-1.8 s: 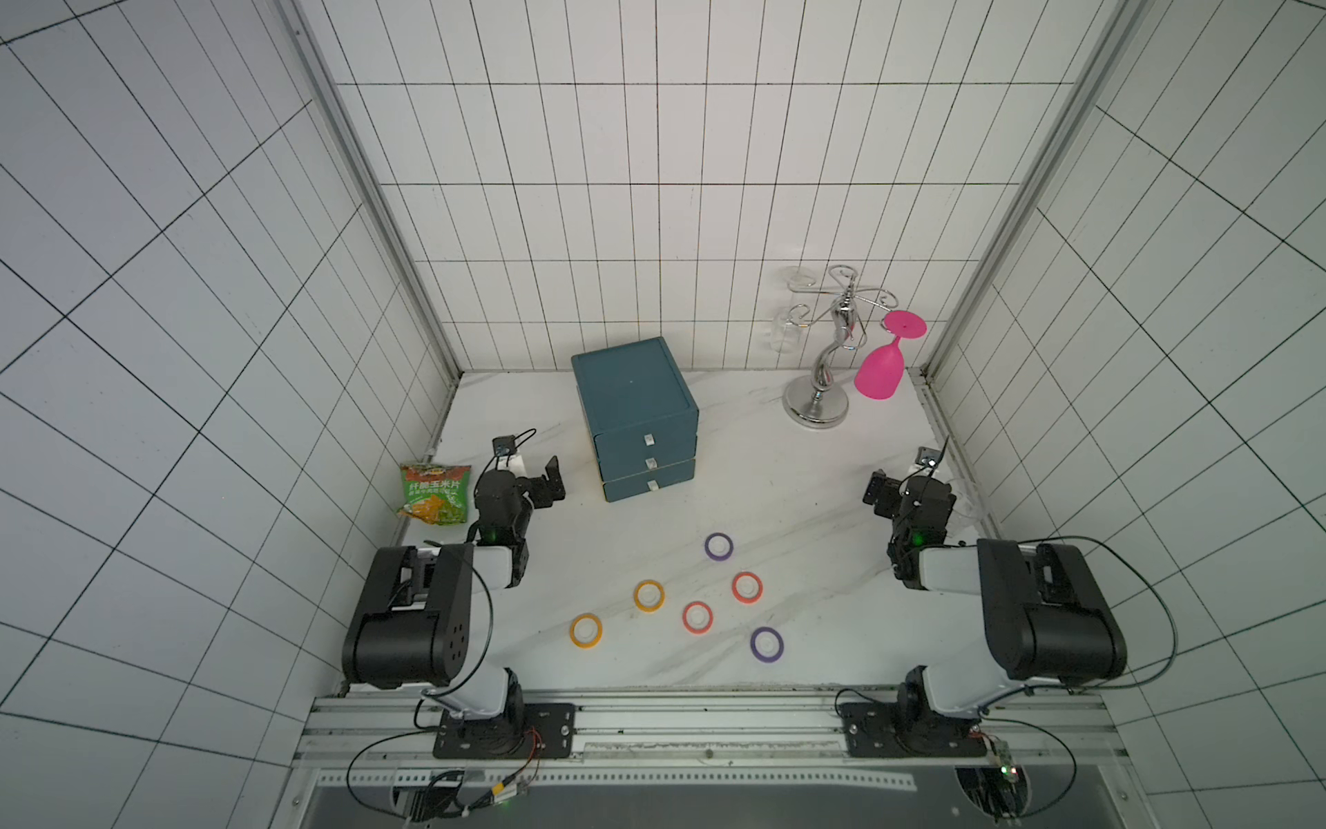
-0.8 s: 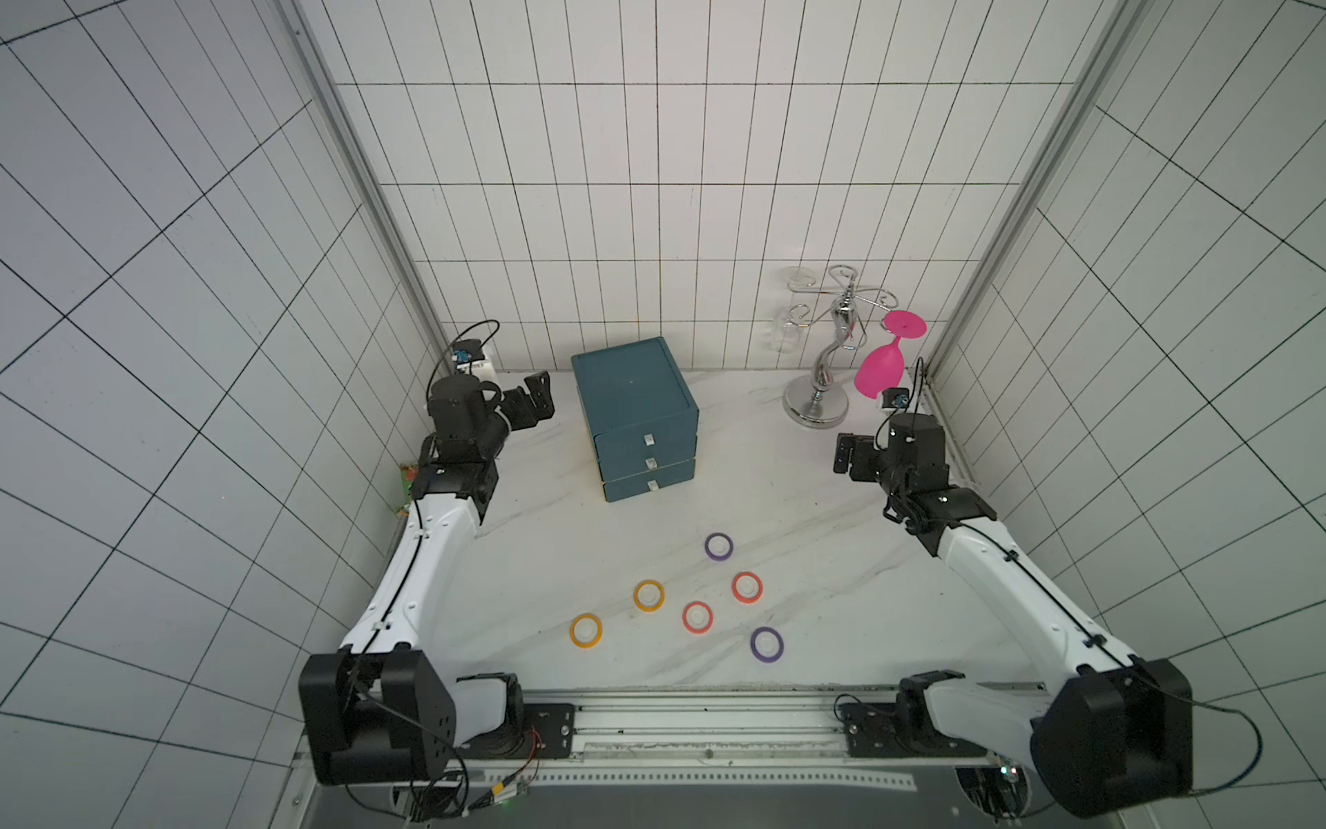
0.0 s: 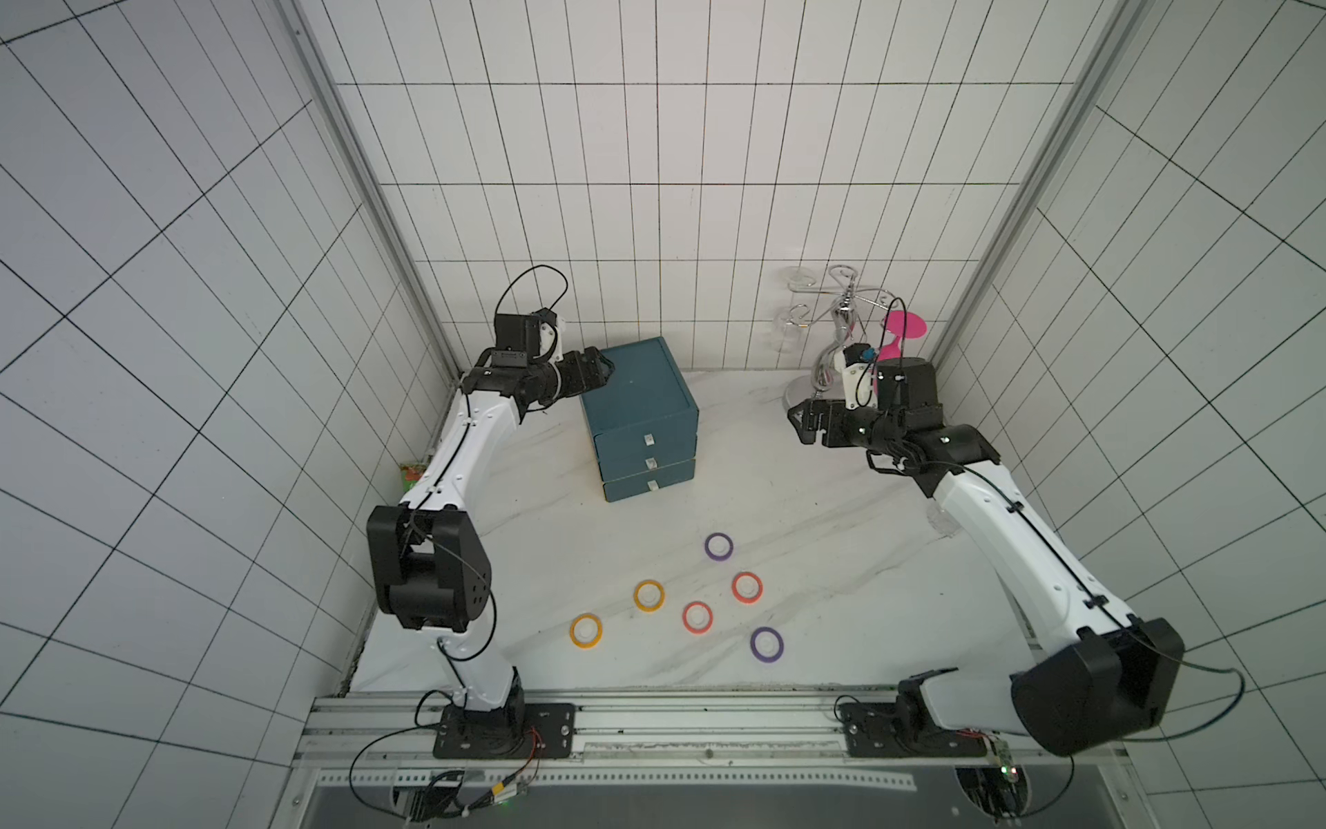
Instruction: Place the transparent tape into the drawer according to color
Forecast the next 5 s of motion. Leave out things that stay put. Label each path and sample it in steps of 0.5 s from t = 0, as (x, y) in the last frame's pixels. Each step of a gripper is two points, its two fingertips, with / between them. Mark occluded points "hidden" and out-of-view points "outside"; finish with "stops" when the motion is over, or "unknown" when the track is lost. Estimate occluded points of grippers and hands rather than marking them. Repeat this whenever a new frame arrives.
teal drawer cabinet: (636, 417) (650, 415) (660, 414) stops
teal drawer with pull tab: (644, 431) (658, 430) (668, 429) (669, 429) (669, 429) (673, 428) (677, 427) (677, 427) (677, 428) (681, 435) (685, 443)
teal drawer with pull tab: (646, 458) (660, 457) (670, 456) (671, 456) (671, 456) (674, 456) (677, 454) (677, 454) (677, 454) hidden hidden
robot's left gripper: (574, 381)/(612, 366) (592, 389)/(626, 381) (607, 393)/(640, 386) (602, 389)/(635, 382) (599, 391)/(633, 384) (613, 416)/(637, 409) stops
robot's right gripper: (788, 414)/(835, 413) (760, 425)/(805, 420) (708, 430)/(744, 428) (697, 400)/(728, 402) (703, 407)/(732, 413) (674, 415)/(693, 424) (678, 438)/(694, 446) (679, 435)/(692, 442) (682, 431)/(684, 432) (692, 455)/(694, 456) (695, 466)/(703, 470)

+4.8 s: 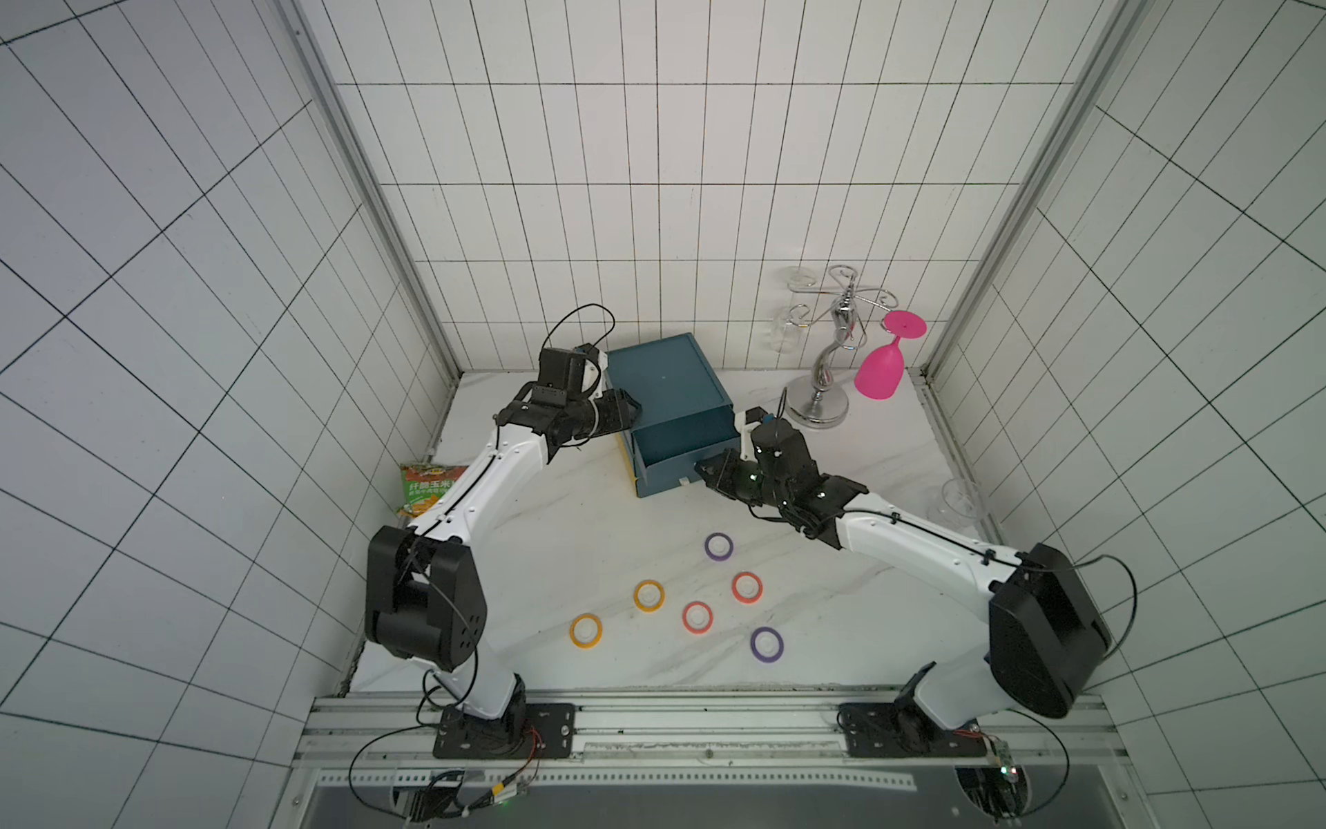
purple tape ring: (767, 645) (767, 645) (767, 645) (767, 645) (767, 645) (766, 636) (761, 596) (760, 522) (729, 442) (710, 432) (700, 441)
robot's left gripper: (620, 414)/(640, 409) (608, 418)/(642, 408) (595, 417)/(636, 404) (581, 441)/(620, 424) (575, 463)/(615, 445) stops
robot's right gripper: (696, 467)/(697, 467) (700, 471)/(733, 485) (744, 554)/(791, 563) (759, 621)/(795, 617) (769, 643)/(795, 639) (772, 644)/(782, 642) (773, 639)/(782, 639) (768, 523)/(777, 525) (740, 427)/(748, 427) (726, 418)/(733, 418) (721, 430)/(760, 430)

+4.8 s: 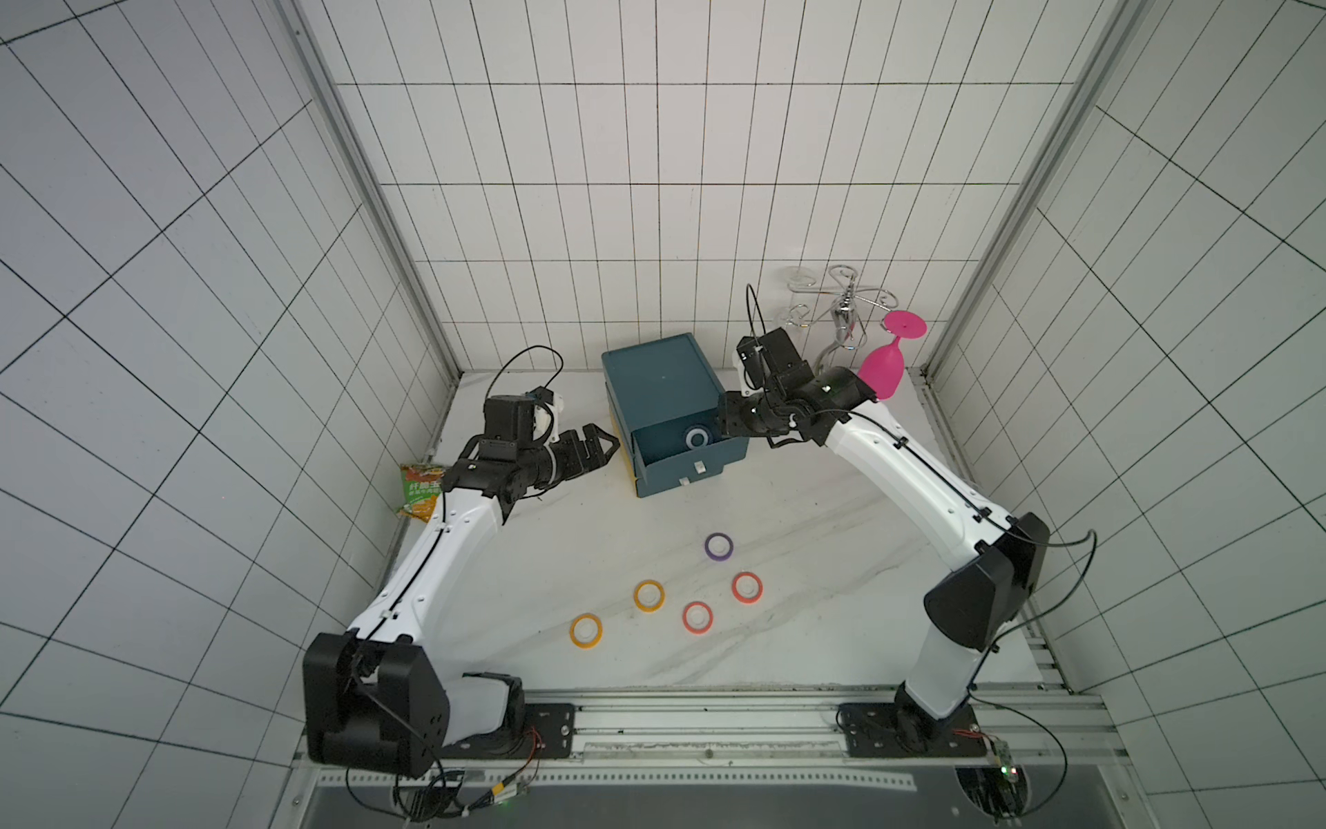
purple tape ring: (719, 545) (719, 545) (719, 545) (719, 545) (719, 545) (721, 548) (734, 553) (744, 558) (748, 563) (759, 553) (761, 492)
robot's right gripper: (717, 417)/(744, 417) (735, 488)/(775, 489) (726, 549)/(762, 543) (719, 540)/(754, 536) (722, 539)/(756, 537) (721, 547)/(753, 543) (743, 556)/(771, 554) (751, 564)/(765, 562) (754, 565)/(762, 564) (766, 554)/(774, 553) (771, 494)/(779, 494)

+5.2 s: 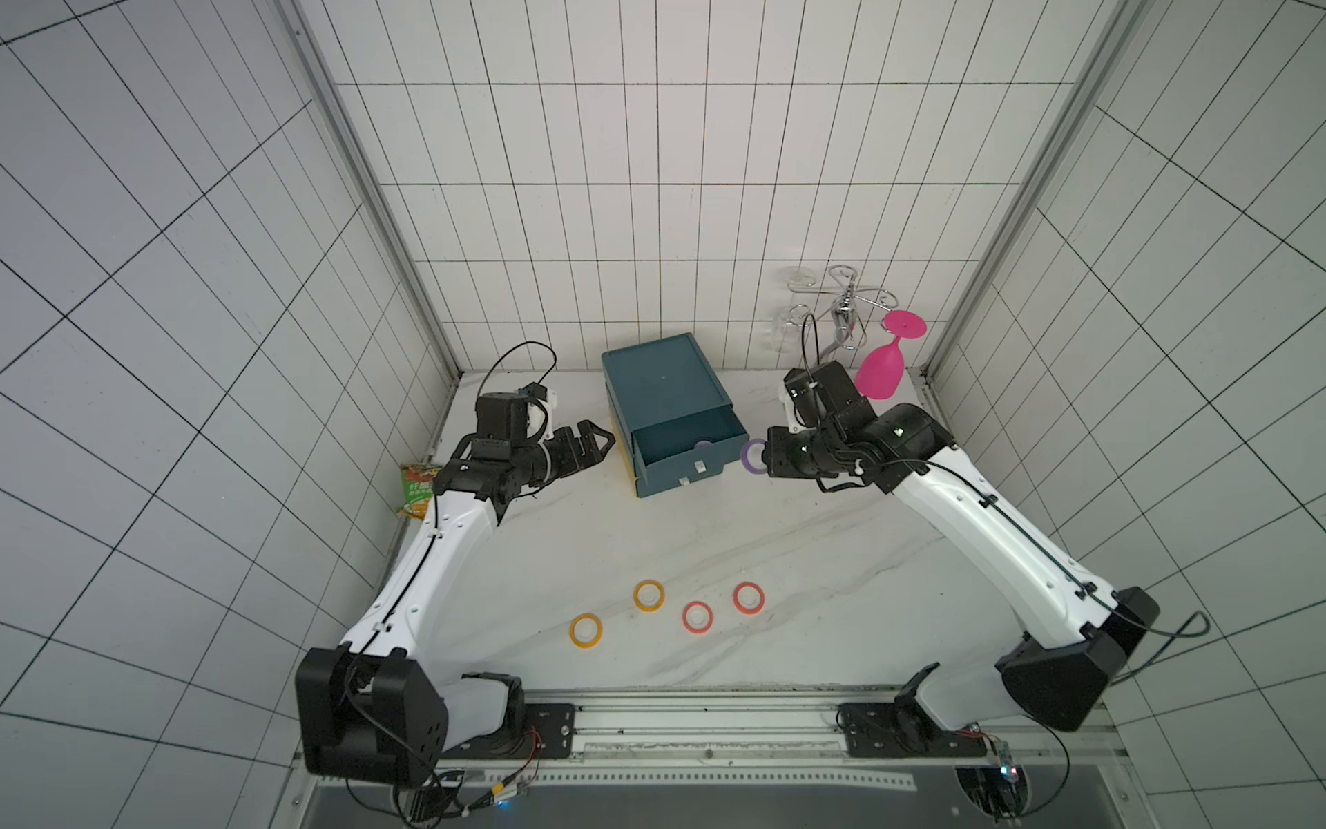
purple tape ring: (758, 456) (719, 422) (706, 431) (706, 425) (706, 425) (706, 425) (706, 425) (705, 424) (700, 419) hidden hidden
robot's left gripper: (574, 456)/(612, 438) (575, 456)/(614, 439) (575, 454)/(614, 436) (593, 425)/(632, 409) (609, 416)/(641, 404) (617, 418)/(637, 410) stops
robot's right gripper: (766, 456)/(774, 456) (727, 416)/(735, 417) (712, 416)/(730, 416) (698, 414)/(747, 414) (712, 449)/(761, 450) (700, 463)/(741, 462) (701, 465)/(720, 464) (692, 457)/(709, 455) (686, 442)/(700, 440) stops

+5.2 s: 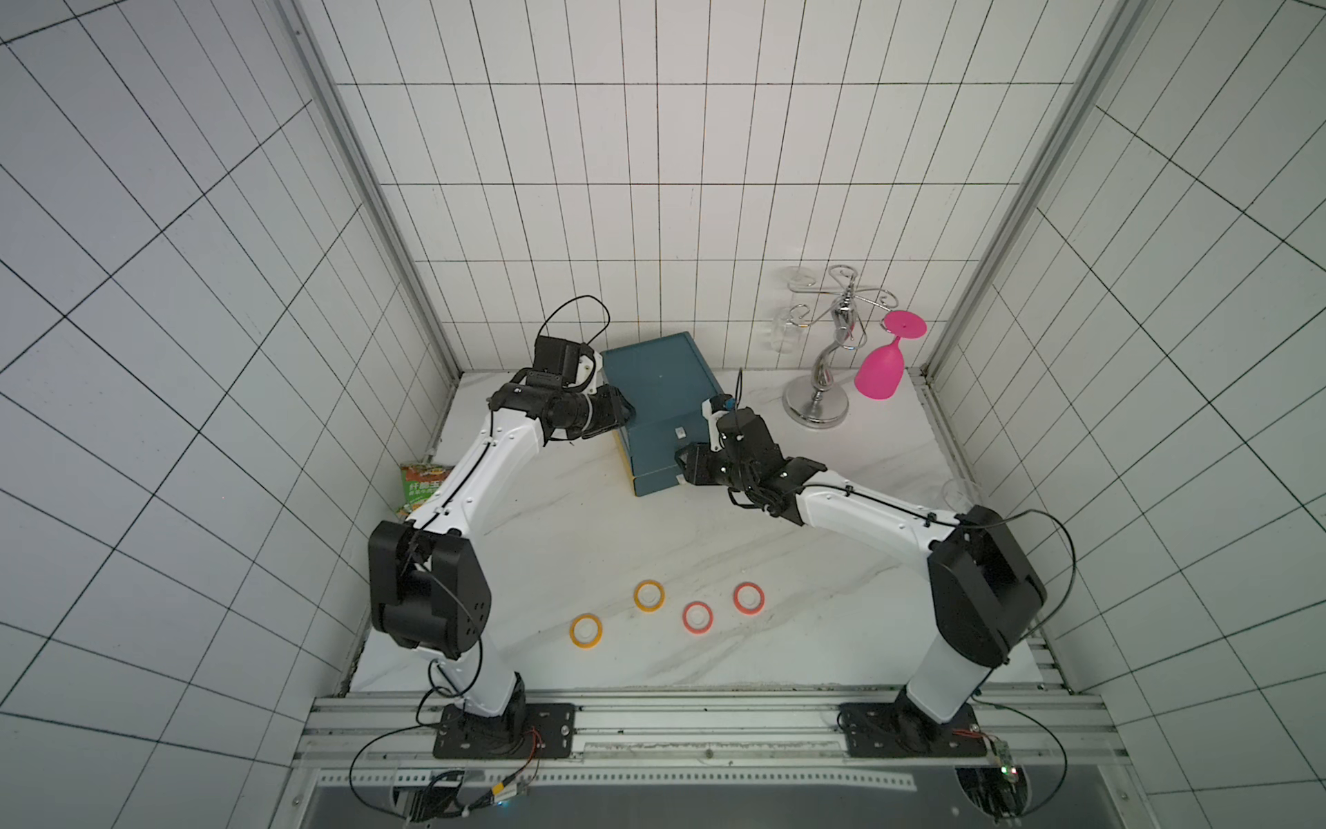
robot's right gripper: (677, 454)/(696, 454) (671, 450)/(686, 457) (673, 452)/(688, 460) (679, 457)/(693, 466) (677, 452)/(690, 461) (676, 450)/(685, 457) (677, 445)/(678, 446) (686, 457)/(687, 458) (693, 485)/(694, 486) (695, 488)/(718, 500) (720, 537)/(758, 543)

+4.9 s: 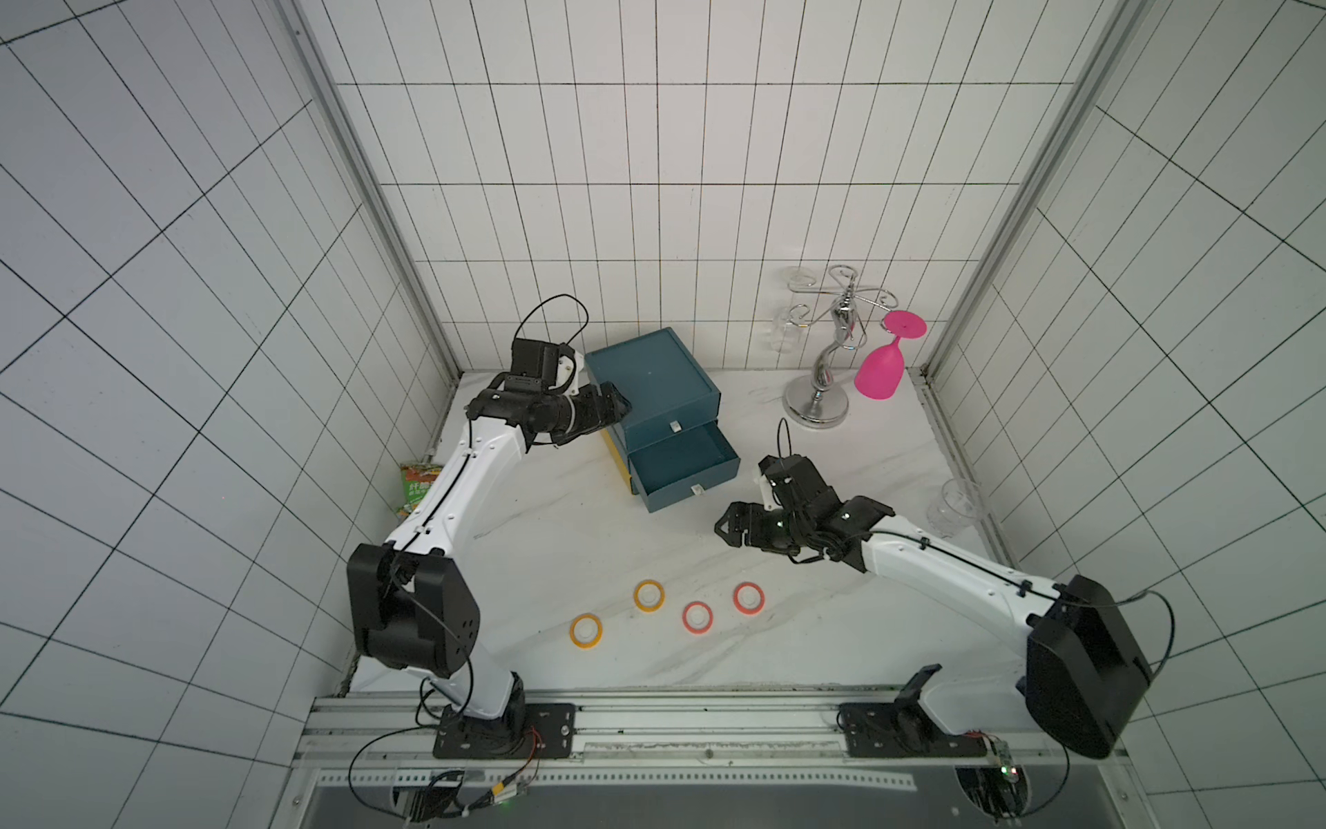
red tape ring: (748, 597) (748, 597) (748, 597) (748, 597) (748, 597) (746, 597) (736, 547) (720, 479) (707, 450) (702, 463) (702, 464)
robot's left gripper: (592, 423)/(630, 407) (583, 451)/(622, 432) (579, 490)/(618, 470) (578, 497)/(617, 477) stops
robot's right gripper: (715, 530)/(752, 536) (751, 579)/(788, 576) (753, 594)/(784, 586) (751, 594)/(774, 588) (750, 598)/(763, 594) (752, 596)/(760, 594) (742, 545)/(750, 545) (731, 456)/(738, 456) (718, 439)/(725, 440) (709, 442)/(727, 443) (716, 493)/(744, 491)

